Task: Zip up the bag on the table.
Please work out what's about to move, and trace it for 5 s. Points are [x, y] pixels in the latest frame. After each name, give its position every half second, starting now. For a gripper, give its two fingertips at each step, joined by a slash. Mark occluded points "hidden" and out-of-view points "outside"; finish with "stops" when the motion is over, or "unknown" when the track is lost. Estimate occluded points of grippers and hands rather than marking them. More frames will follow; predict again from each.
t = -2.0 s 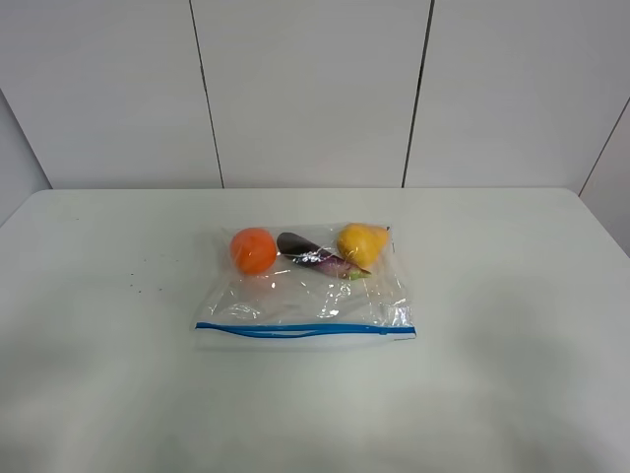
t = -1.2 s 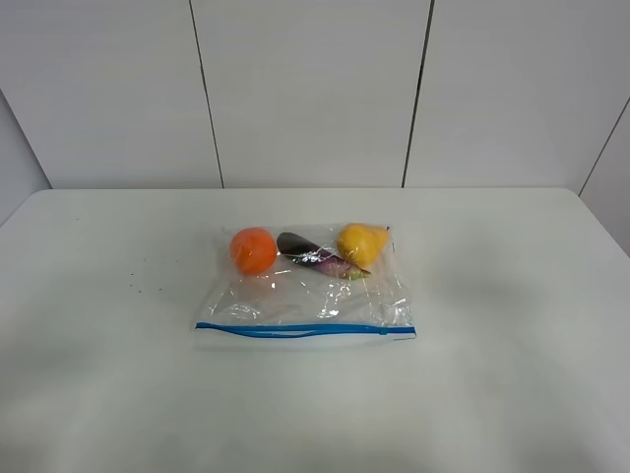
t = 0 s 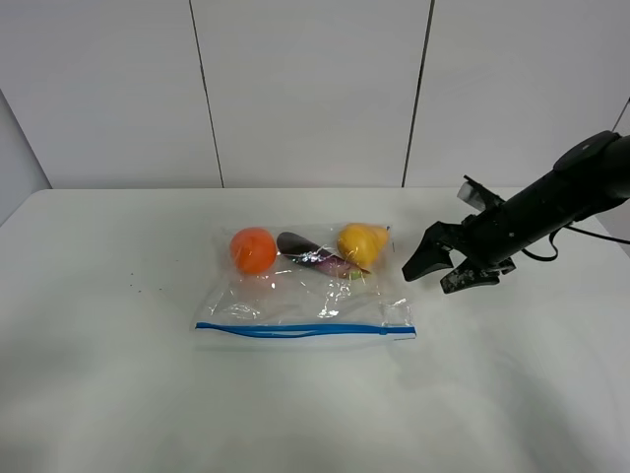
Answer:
clear zip bag with blue seal: [305, 280] [305, 280] [305, 278] [303, 273] [299, 267] [293, 253] [293, 242] stops
orange: [253, 250] [253, 250] [253, 248] [253, 244] [254, 240] [258, 231] [265, 227] stops
right gripper: [405, 276]/[443, 289] [387, 293]/[419, 305] [380, 302]/[402, 313] [383, 310]/[390, 316] [378, 306]/[383, 313] [369, 282]/[373, 289] [370, 263]/[373, 270] [371, 258]/[374, 265] stops

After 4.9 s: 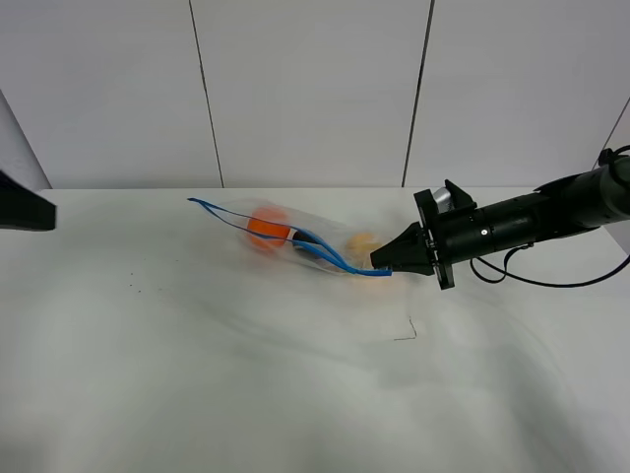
left gripper: [55, 213]/[54, 223] [162, 205]/[161, 215] [263, 225]/[259, 235] [275, 191]/[270, 248] [353, 195]/[343, 256] [356, 218]/[346, 275] [358, 236]/[349, 289] [358, 239]/[350, 288] [357, 242]/[350, 288] [357, 245]/[351, 286] [357, 248]/[354, 280]

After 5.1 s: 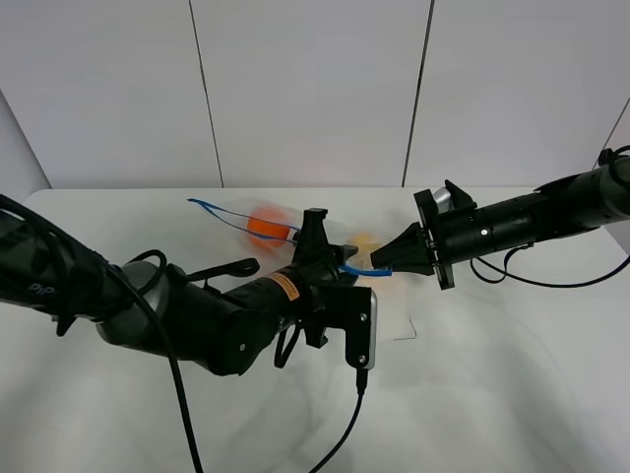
left gripper: [357, 249]/[354, 279] [358, 254]/[356, 276] [358, 261]/[357, 268] [341, 254]/[340, 261] [302, 235]/[301, 243] [251, 213]/[250, 220] [208, 202]/[208, 209] [190, 195]/[197, 218] [157, 188]/[179, 220] [136, 188]/[165, 219] [144, 201]/[165, 219]

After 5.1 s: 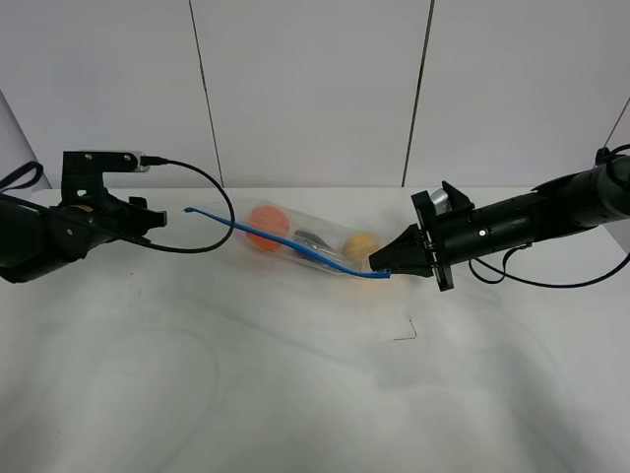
clear zip bag with blue seal: [292, 239] [292, 239] [292, 239] [292, 239] [292, 239] [292, 239] [292, 239] [291, 243] [291, 255] [292, 272] [293, 288]
orange: [268, 228] [268, 228] [268, 228] [268, 228] [268, 228] [268, 228] [268, 228] [267, 229] [264, 232] [261, 236] [258, 240]
purple eggplant: [314, 247] [314, 247] [314, 247] [314, 247] [314, 247] [314, 247] [314, 247] [314, 248] [311, 254] [306, 264] [300, 275]
yellow pear: [363, 251] [363, 251] [363, 251] [363, 251] [363, 251] [363, 251] [363, 251] [363, 252] [363, 256] [363, 262] [364, 268]
left gripper: [146, 204]/[165, 219] [103, 239]/[134, 247] [60, 274]/[103, 275] [35, 294]/[86, 291] outside outside outside outside outside outside outside
right gripper: [369, 260]/[372, 268] [369, 260]/[372, 268] [369, 260]/[372, 268] [369, 260]/[372, 268] [369, 260]/[372, 268] [369, 260]/[372, 268] [369, 260]/[372, 268] [369, 261]/[375, 273] [390, 259]/[410, 273] [432, 252]/[473, 260] [475, 245]/[537, 247]

